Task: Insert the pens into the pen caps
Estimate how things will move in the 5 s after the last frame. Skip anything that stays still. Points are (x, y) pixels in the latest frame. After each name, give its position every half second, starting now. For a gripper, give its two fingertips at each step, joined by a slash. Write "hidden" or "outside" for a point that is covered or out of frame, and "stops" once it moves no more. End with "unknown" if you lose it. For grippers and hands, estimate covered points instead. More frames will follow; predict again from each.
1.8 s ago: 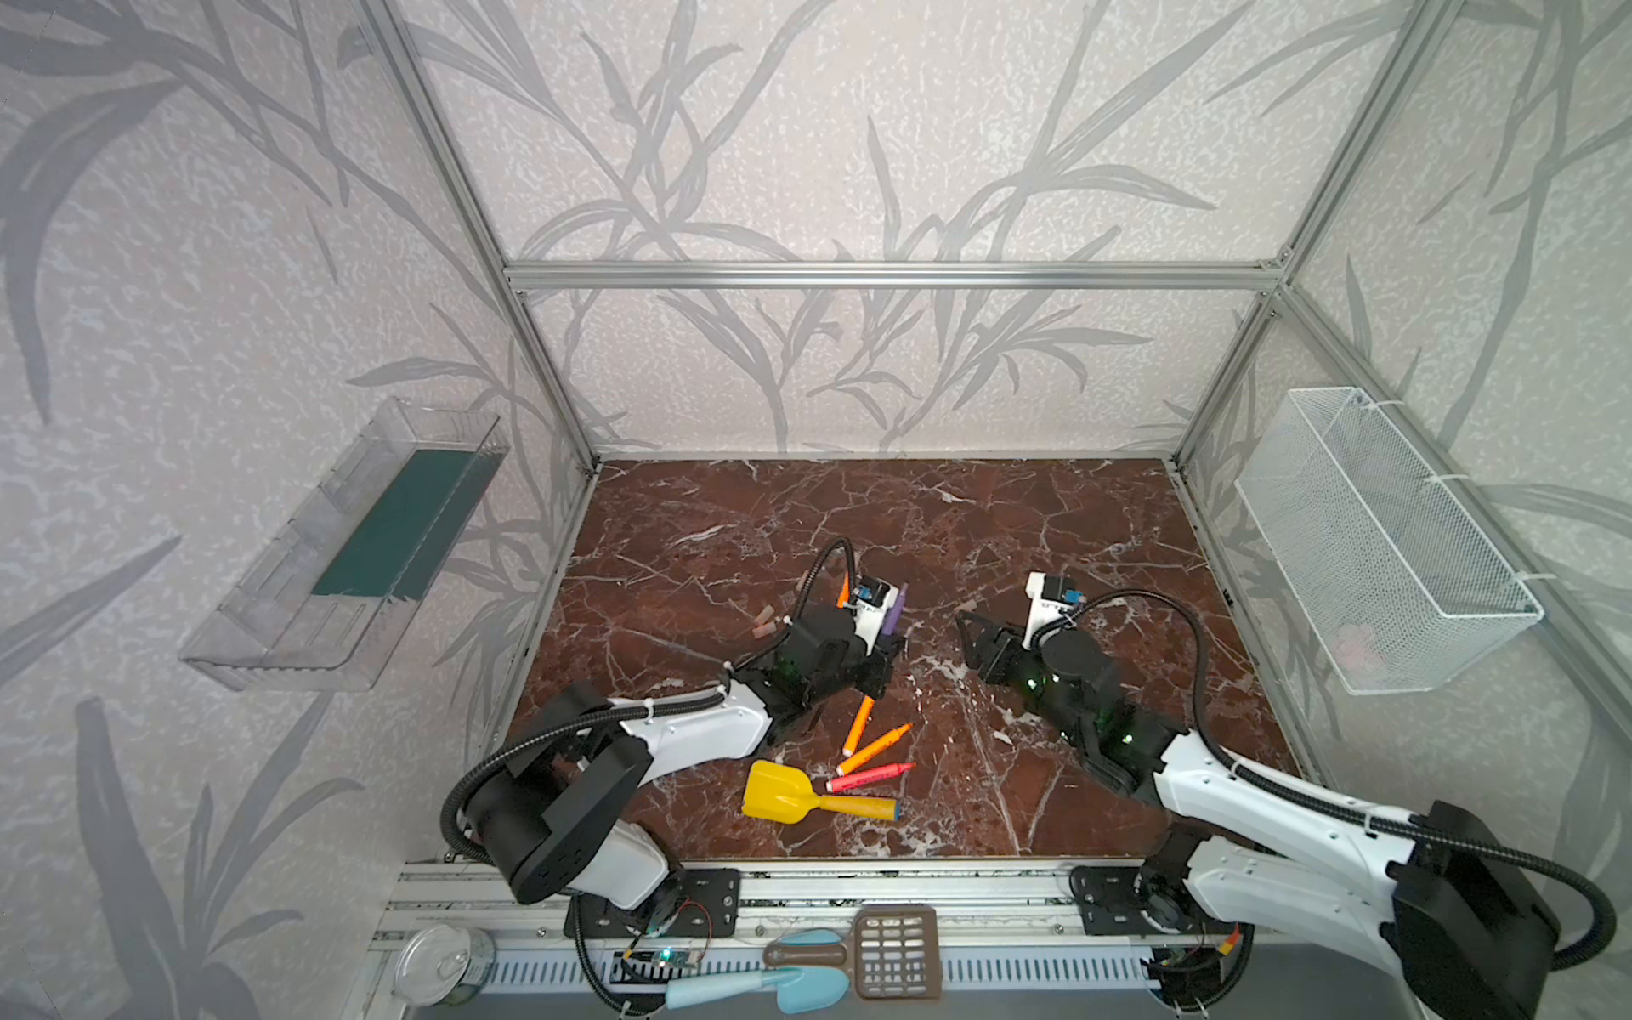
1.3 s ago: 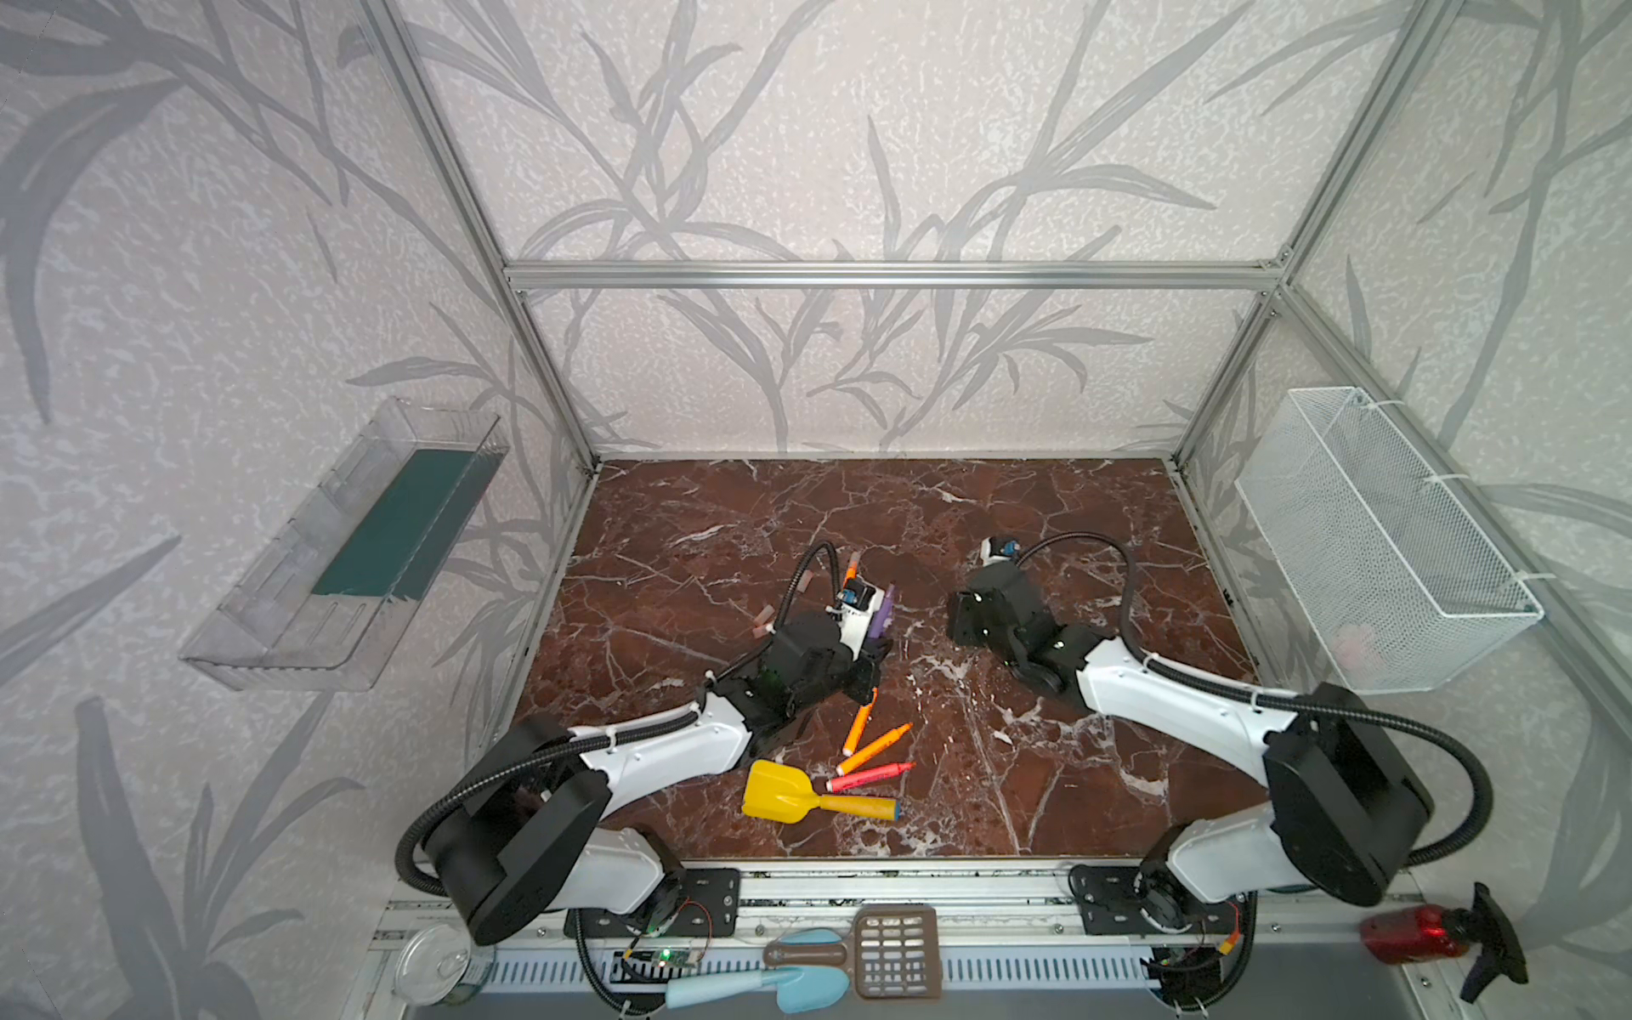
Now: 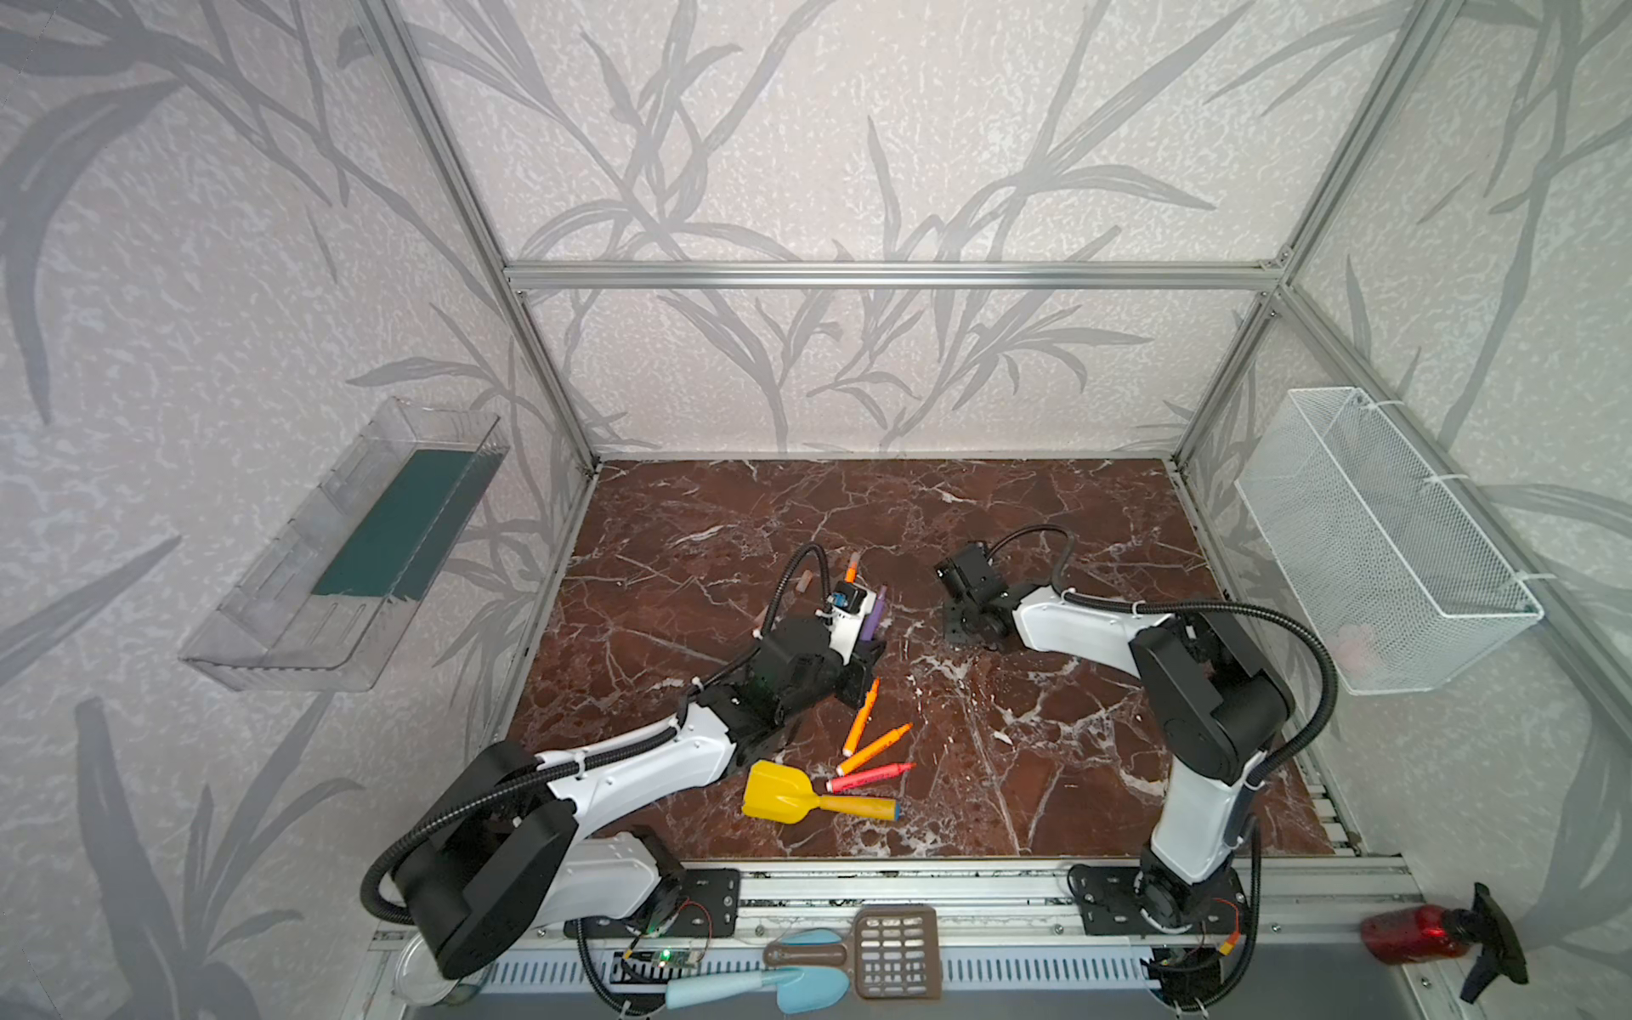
purple pen: (870, 625) (870, 625) (870, 625) (870, 625) (877, 630) (908, 652) (927, 662) (942, 667) stops
translucent pen cap: hidden hidden hidden hidden hidden (1053, 622) (1044, 615) (1032, 606) (1017, 600) (987, 610) (976, 613)
robot's left gripper: (879, 640)/(885, 644) (879, 640)/(885, 644) (879, 640)/(885, 644) (879, 640)/(885, 644) (883, 644)/(889, 648) (919, 672)/(924, 677) (956, 697)/(961, 703) stops
robot's right gripper: (954, 618)/(982, 618) (961, 617)/(982, 618) (965, 617)/(982, 618) (970, 612)/(979, 613) (984, 628)/(991, 629) (1040, 619)/(1046, 621) (1072, 605)/(1077, 607) (1033, 597)/(1037, 598) (1016, 588)/(1020, 589) (986, 596)/(990, 597) (975, 599)/(978, 600)

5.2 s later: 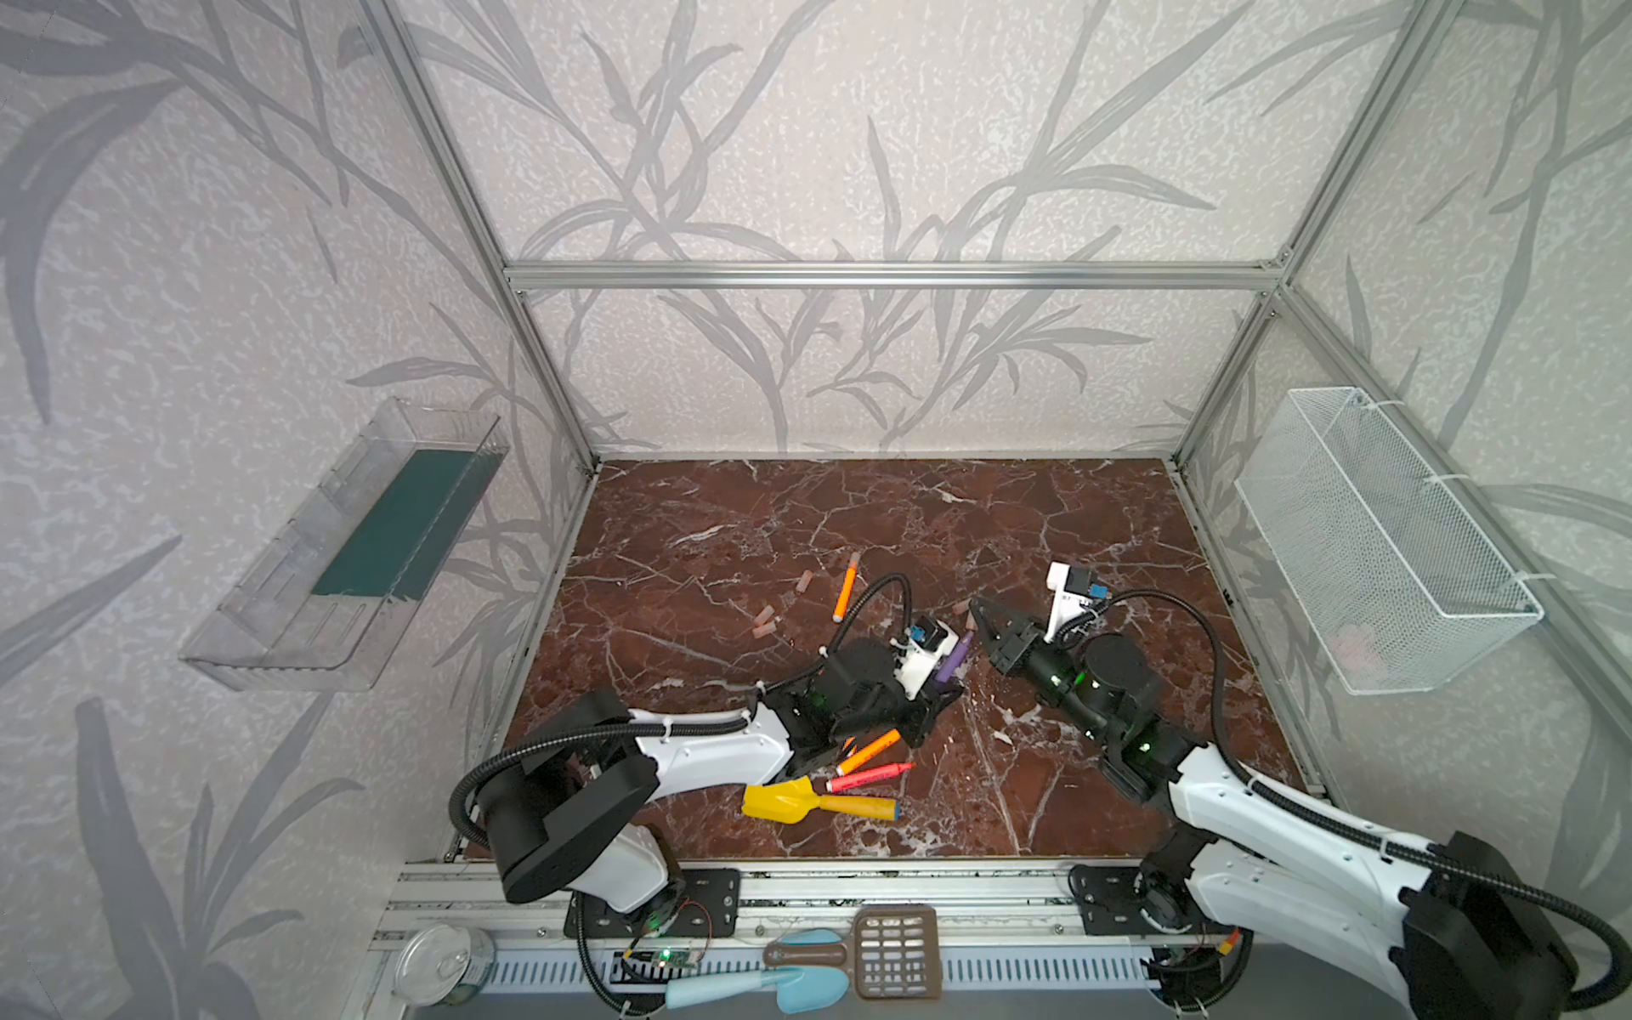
purple pen: (951, 660) (951, 649) (947, 639) (941, 636) (938, 639) (938, 647) (943, 659) (946, 660) (944, 658) (938, 650) (923, 640)
robot's left gripper: (958, 684)/(962, 689) (957, 674)/(962, 679) (959, 673)/(963, 678) (942, 664)/(947, 668) (943, 652)/(948, 657) (952, 670)/(956, 675) (958, 681)/(962, 686) (958, 680)/(962, 685) (949, 674)/(953, 679) (947, 660)/(951, 666) (930, 650)/(935, 656)
robot's right gripper: (971, 602)/(975, 603) (971, 603)/(975, 603) (959, 596)/(963, 597) (951, 601)/(955, 602) (942, 618)/(977, 619) (949, 614)/(993, 611) (937, 592)/(971, 593) (945, 597)/(950, 598) (940, 600)/(946, 600) (943, 590)/(949, 590) (927, 590)/(933, 591)

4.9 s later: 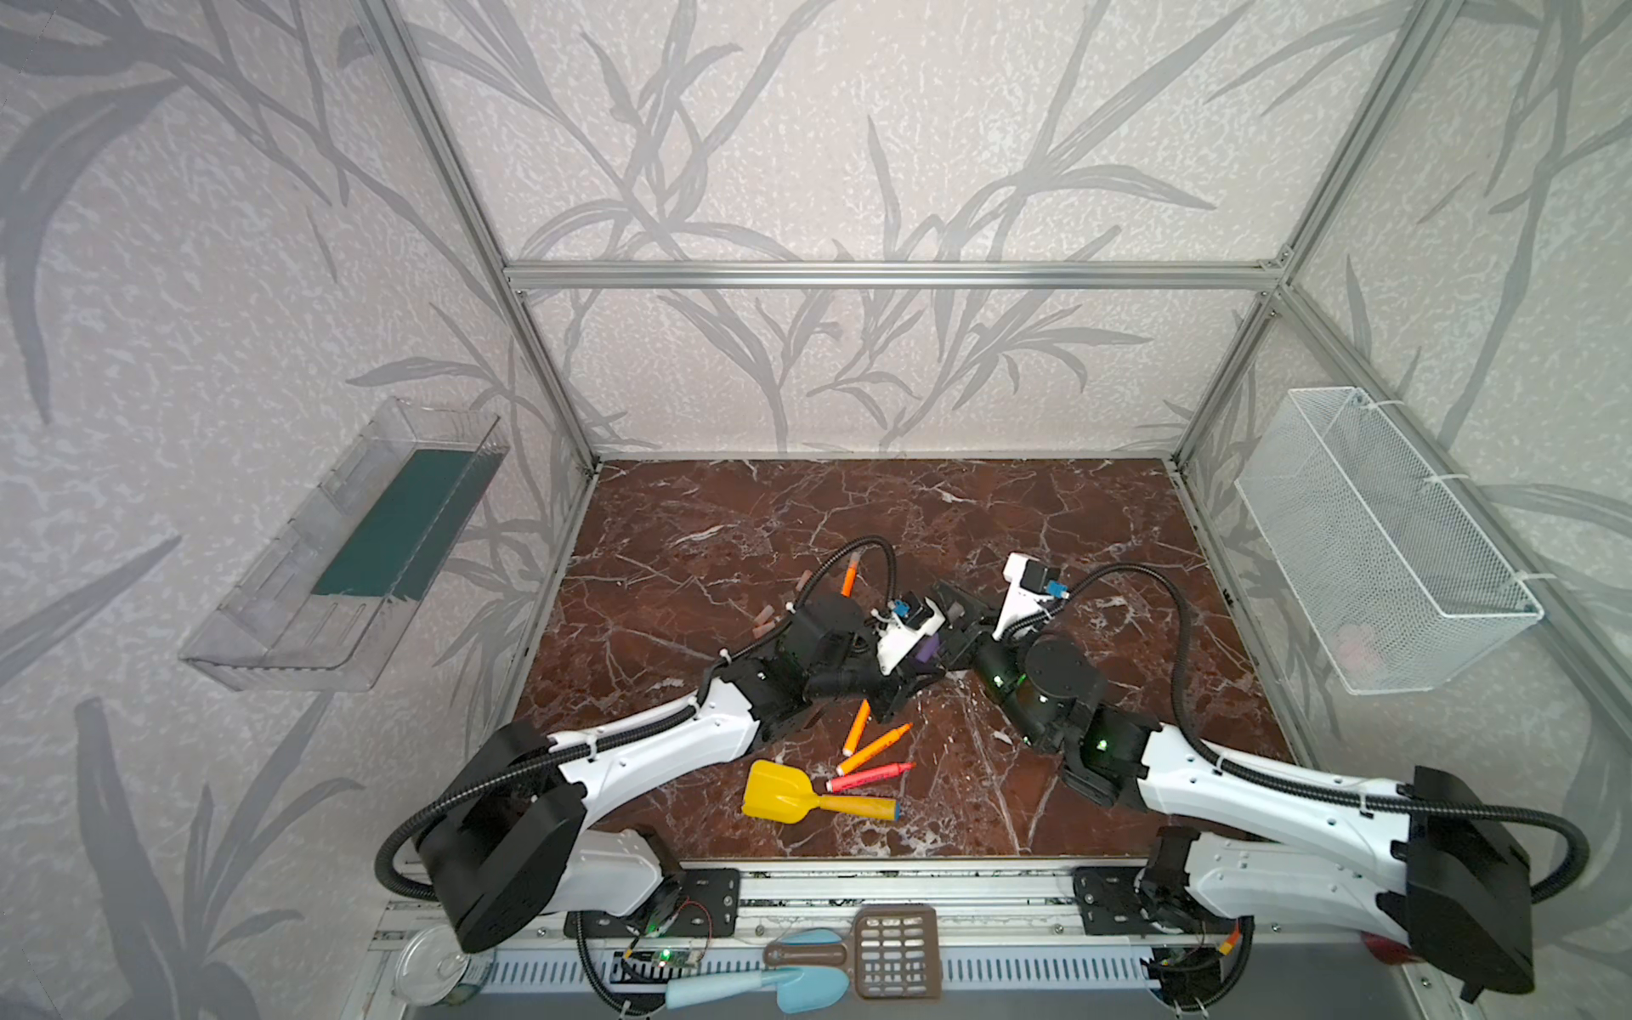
purple pen: (928, 650) (901, 597) (896, 588) (897, 589) hidden hidden (898, 607) stops
robot's left gripper: (935, 655)/(939, 662) (932, 651)/(937, 658) (898, 625)/(904, 628) (902, 623)/(908, 625) (902, 629)/(908, 631) (891, 614)/(903, 617) (878, 615)/(904, 624) (819, 671)/(851, 682) (787, 682)/(823, 690) (797, 688)/(833, 695) (809, 670)/(847, 677)
robot's right gripper: (929, 592)/(935, 592) (941, 606)/(953, 606) (1042, 596)/(1090, 610) (1104, 622)/(1152, 648) (1092, 608)/(1139, 631) (1090, 607)/(1137, 630) (1090, 608)/(1137, 630) (1092, 609)/(1139, 631) (1077, 613)/(1124, 631) (1068, 613)/(1115, 628) (1062, 615)/(1109, 629)

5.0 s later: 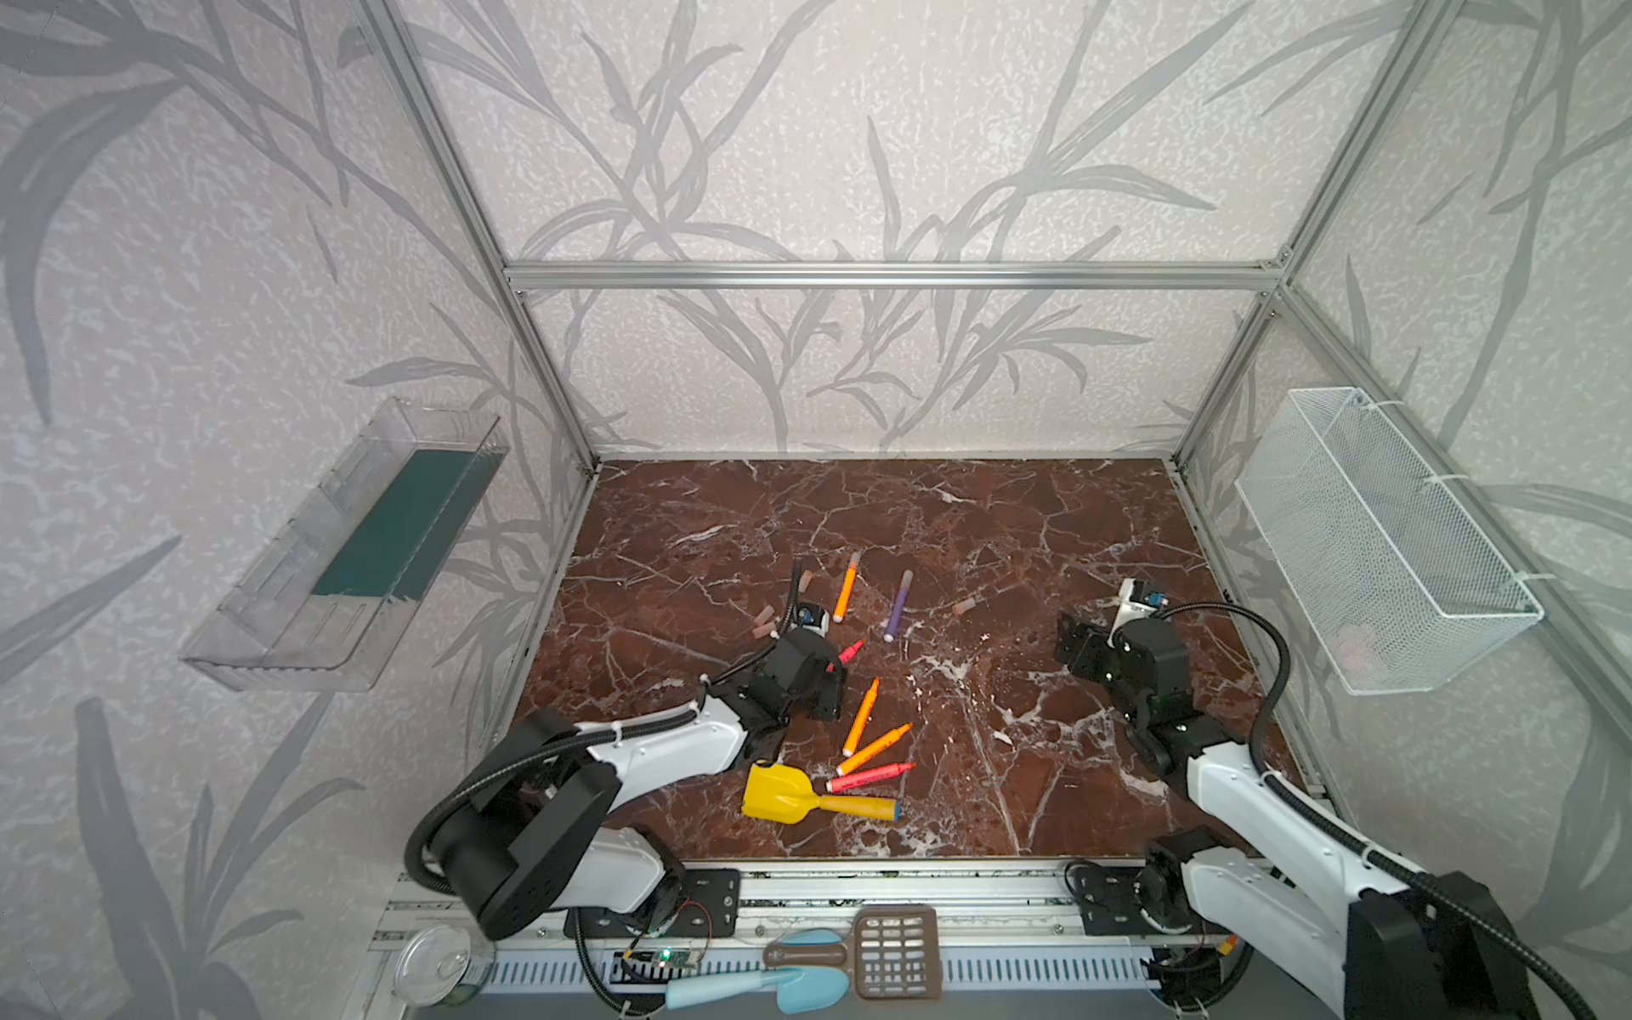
pink pen: (834, 668) (834, 668) (834, 668) hidden hidden hidden (903, 709) stops
robot's left gripper: (809, 670)/(847, 677) (838, 660)/(860, 663) (837, 666)/(862, 673) (835, 675)/(850, 680) (843, 679)/(849, 681) (868, 698)/(874, 700) (906, 711)/(912, 715) (925, 728)/(930, 733) (916, 716)/(921, 720) stops
robot's right gripper: (1062, 615)/(1109, 629) (1059, 616)/(1105, 629) (1060, 614)/(1106, 626) (1060, 614)/(1106, 626) (1060, 612)/(1107, 625) (946, 658)/(984, 645) (915, 675)/(950, 661) (910, 677)/(940, 666) (923, 671)/(954, 664) (901, 695)/(923, 689) (906, 688)/(911, 686)

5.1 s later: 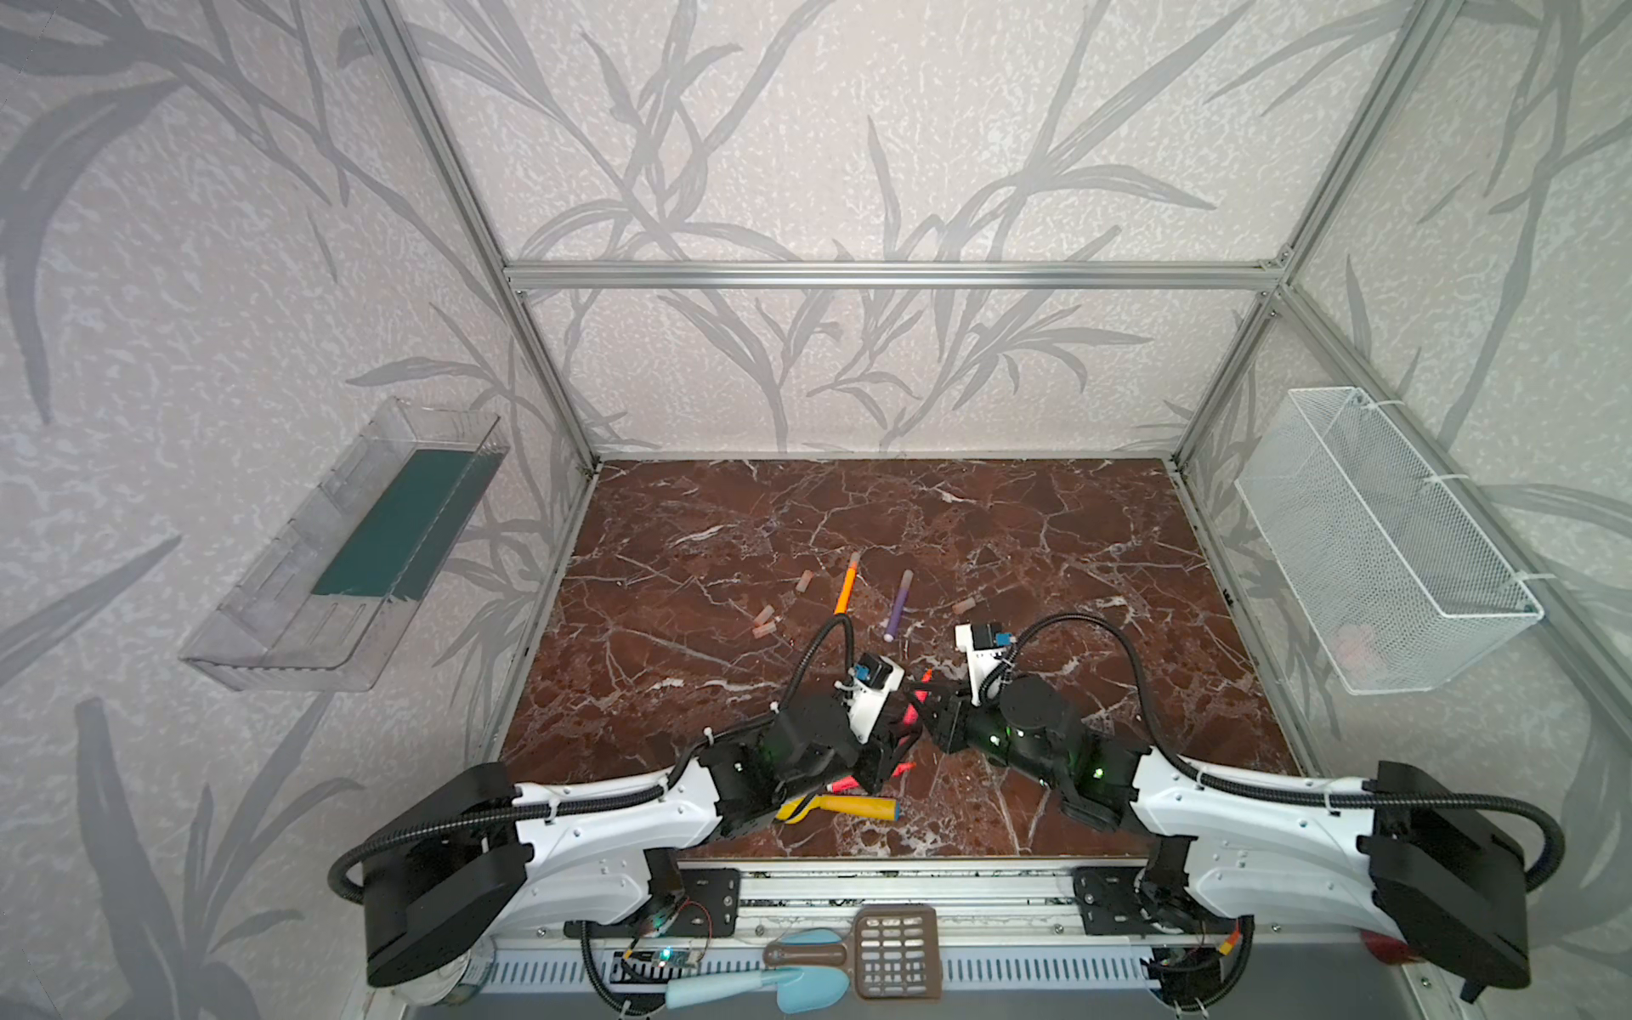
pink pen: (913, 709) (916, 710) (901, 698) (872, 676) (849, 664) (836, 668) stops
robot's left gripper: (905, 716)/(922, 730) (908, 717)/(929, 736) (921, 725)/(927, 730) (895, 699)/(901, 703) (846, 685)/(853, 687) (837, 689)/(844, 692) stops
robot's right gripper: (906, 688)/(911, 686) (913, 692)/(918, 691) (916, 690)/(921, 690) (919, 681)/(952, 683) (949, 641)/(998, 650) (951, 639)/(992, 645) (932, 612)/(966, 620) (927, 600)/(960, 608) (939, 599)/(968, 605) (947, 595)/(969, 600) (956, 596)/(963, 597)

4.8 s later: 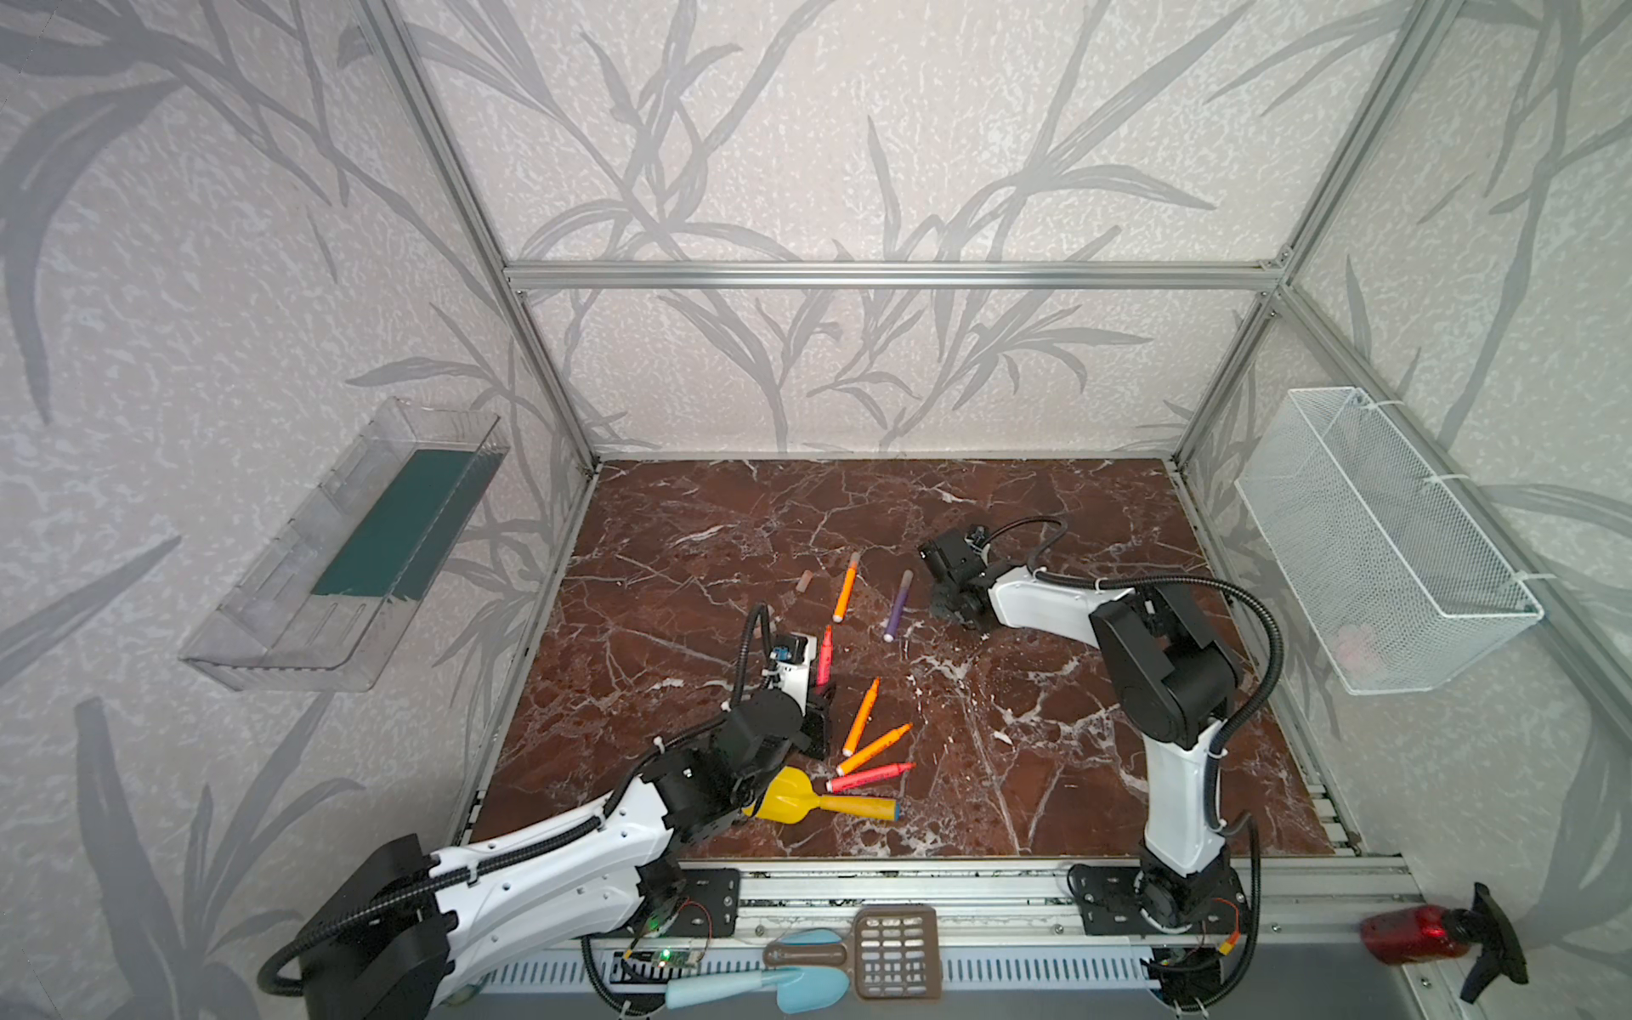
pink pen: (824, 658) (841, 663) (875, 681) (911, 700) (933, 711) (933, 707) (935, 704) (934, 704) (931, 706) (924, 713) (918, 717)
translucent pen cap: hidden hidden (982, 620) (983, 616) (969, 625) (959, 640) (953, 651) (950, 648) (945, 650) (936, 661) (931, 668)
robot's left gripper: (828, 683)/(835, 685) (847, 688)/(853, 691) (882, 701)/(887, 705) (918, 724)/(923, 729) (941, 729)/(946, 734) (942, 726)/(947, 731) (942, 725)/(947, 730) (942, 725)/(947, 730) (937, 722)/(942, 726) (934, 725)/(939, 729) (923, 726)/(927, 730)
robot's right gripper: (953, 596)/(965, 599) (959, 602)/(966, 604) (979, 613)/(985, 616) (996, 611)/(1000, 612) (965, 621)/(969, 622) (962, 640)/(965, 640) (950, 647)/(954, 647) (949, 635)/(953, 635) (945, 644)/(948, 644) (935, 658)/(938, 658) (925, 665)/(929, 664)

